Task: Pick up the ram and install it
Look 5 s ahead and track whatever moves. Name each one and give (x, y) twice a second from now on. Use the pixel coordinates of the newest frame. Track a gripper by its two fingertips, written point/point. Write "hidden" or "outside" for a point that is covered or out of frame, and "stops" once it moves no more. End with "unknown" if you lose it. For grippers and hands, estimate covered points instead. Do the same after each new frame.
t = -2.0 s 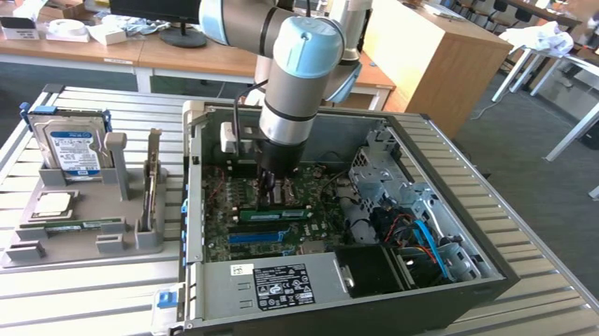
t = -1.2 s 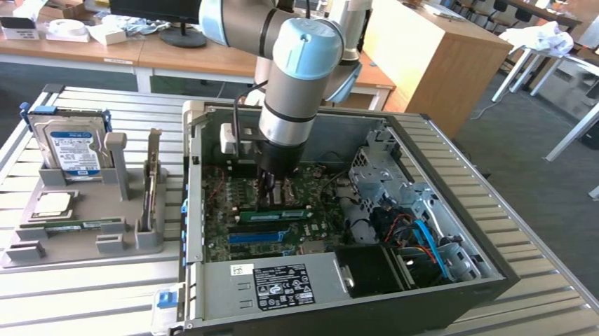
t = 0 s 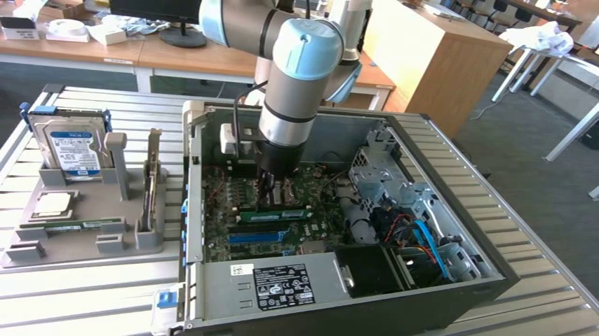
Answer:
gripper: (262, 210)/(262, 210) (262, 209)/(262, 209) (263, 205)/(263, 205) (264, 201)/(264, 201) (264, 197)/(265, 197) (266, 192)/(266, 192) (267, 185)/(267, 185) (268, 178)/(268, 178) (270, 173)/(270, 173) (271, 167)/(271, 167) (272, 162)/(272, 163)

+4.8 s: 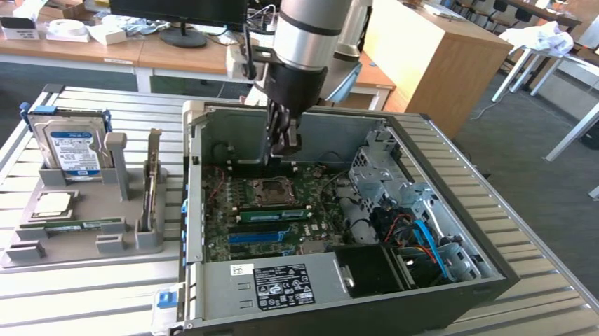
gripper: (272, 164)/(272, 164) (272, 162)/(272, 162) (273, 162)/(273, 162) (277, 162)/(277, 162) (284, 162)/(284, 162) (290, 162)/(290, 162) stops

